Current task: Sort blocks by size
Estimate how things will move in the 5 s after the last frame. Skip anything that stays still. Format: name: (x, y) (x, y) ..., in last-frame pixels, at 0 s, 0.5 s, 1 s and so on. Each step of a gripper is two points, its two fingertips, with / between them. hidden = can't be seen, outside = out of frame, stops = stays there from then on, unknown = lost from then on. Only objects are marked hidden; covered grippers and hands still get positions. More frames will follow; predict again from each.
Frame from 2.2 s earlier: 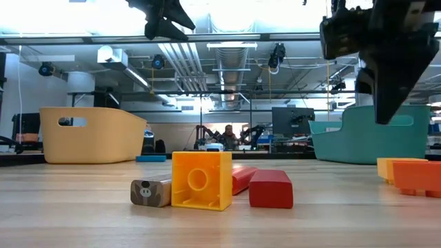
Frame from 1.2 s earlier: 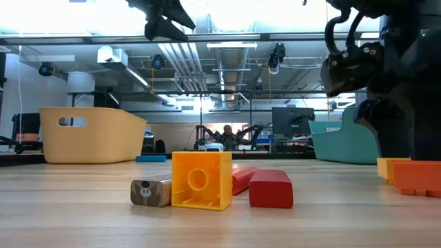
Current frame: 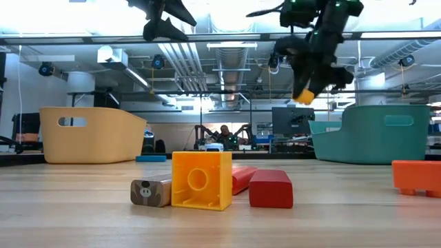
left gripper: (189, 39)/(196, 25) (196, 45)/(205, 28) (203, 50)/(214, 30) (205, 66)/(217, 50) (198, 102)/(210, 96) (197, 133)/(210, 131) (197, 148)/(210, 147) (196, 155)/(208, 155) (197, 157)/(207, 157) (199, 158)/(206, 158) (201, 158)/(206, 158)
right gripper: (296, 98)/(312, 97) (299, 93)/(314, 93) (301, 87)/(316, 90) (301, 82)/(316, 87) (297, 76)/(314, 83) (293, 70)/(312, 79) (291, 68)/(310, 77) stops

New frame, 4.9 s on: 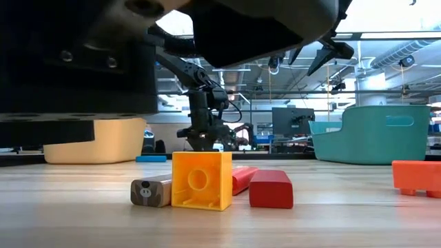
left gripper: (201, 158)/(206, 158) outside outside outside (224, 0)/(207, 0) (225, 0)/(207, 0) (225, 0)/(207, 0) (225, 0)/(207, 0) (224, 9)/(203, 0) (223, 18)/(200, 0) (223, 24)/(203, 0)
right gripper: (289, 65)/(307, 76) outside outside outside outside outside outside outside outside (335, 100)/(346, 95) (325, 107)/(340, 105)

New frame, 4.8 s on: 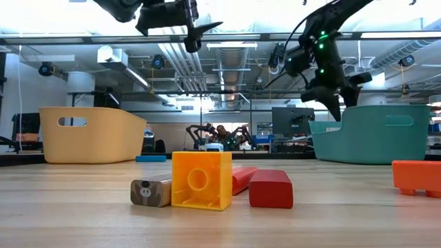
brown wooden block with animal face: (156, 190) (156, 190) (156, 190) (156, 190) (156, 190) (148, 188) (118, 178) (117, 178) (118, 179) (123, 176) (152, 90)
left gripper: (223, 22)/(202, 0) (223, 26)/(204, 0) (196, 41)/(213, 8) (175, 74)/(209, 41) (171, 136)/(209, 114) (171, 163)/(183, 167) (131, 157)/(142, 159) (121, 156)/(145, 156) (121, 173)/(144, 176) (130, 174)/(146, 178) (156, 92)/(167, 93)
right gripper: (339, 121)/(354, 117) (305, 85)/(319, 87) (307, 64)/(317, 70) (318, 46)/(323, 53) (318, 41)/(321, 46) (318, 45)/(321, 49) (320, 51)/(324, 55) (319, 51)/(322, 55) (318, 51)/(322, 55) (319, 54)/(323, 58) (317, 61)/(321, 65)

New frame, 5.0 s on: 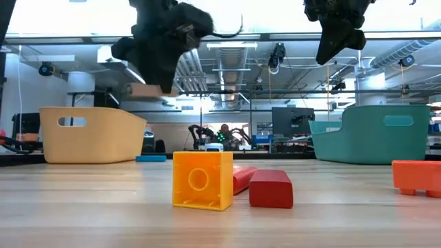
brown wooden block with animal face: (152, 90) (119, 87) hidden hidden hidden hidden hidden hidden hidden hidden hidden
long blue block: (151, 158) (151, 158) (151, 158) (151, 158) (151, 158) (154, 159) (157, 160) (160, 161) (163, 162) (155, 160) (147, 157)
left gripper: (156, 92)/(167, 93) (119, 87)/(127, 88) (116, 90)/(127, 87) (148, 118)/(154, 118) (164, 145)/(166, 146) (162, 152)/(165, 153) (161, 152)/(165, 153) (162, 143)/(169, 144) (163, 134)/(172, 136) (161, 154)/(170, 154) (160, 163)/(167, 162)
right gripper: (317, 61)/(321, 65) (291, 48)/(295, 52) (289, 54)/(294, 59) (290, 57)/(295, 62) (291, 59)/(296, 64) (291, 62)/(297, 67) stops

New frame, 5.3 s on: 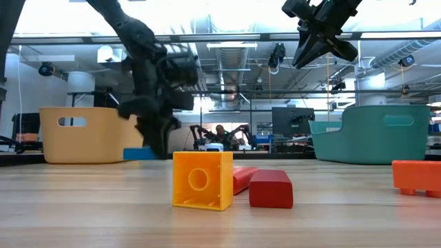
orange toy brick: (421, 178) (421, 178) (421, 178) (421, 178) (421, 178) (421, 178) (421, 178) (413, 170) (394, 152) (368, 125) (334, 85)
long blue block: (143, 154) (152, 83) hidden hidden hidden hidden hidden hidden hidden hidden hidden
left gripper: (161, 159)/(165, 158) (169, 84)/(173, 83) (107, 121)/(112, 121) (128, 70)/(138, 67) (161, 25)/(166, 12) (161, 4)/(164, 0) outside outside outside outside outside
right gripper: (291, 65)/(297, 69) (291, 65)/(297, 69) (291, 65)/(297, 69) (307, 32)/(312, 37) (346, 22)/(350, 27) (388, 67)/(398, 65) (405, 136)/(416, 132) (408, 156)/(422, 154) (388, 154)/(398, 149) (361, 135)/(370, 128) (326, 91)/(338, 84)

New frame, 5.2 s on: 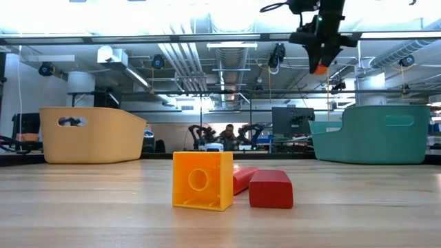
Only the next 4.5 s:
orange toy brick: (320, 69) (337, 83) (345, 95) hidden hidden hidden hidden hidden hidden hidden
long red block: (238, 180) (238, 180) (238, 180) (238, 180) (238, 180) (238, 180) (238, 180) (238, 180) (241, 180) (228, 179)
left gripper: outside outside outside outside outside outside (191, 3)/(210, 0) (213, 34)/(239, 4) (233, 106)/(250, 87) (231, 170)/(238, 169)
right gripper: (312, 73)/(325, 67) (331, 91)/(341, 84) (333, 97)/(346, 94) (315, 76)/(331, 83) (306, 44)/(314, 49) outside (358, 6)/(362, 8) (360, 35)/(363, 38) (358, 46)/(362, 50) (356, 50)/(360, 54)

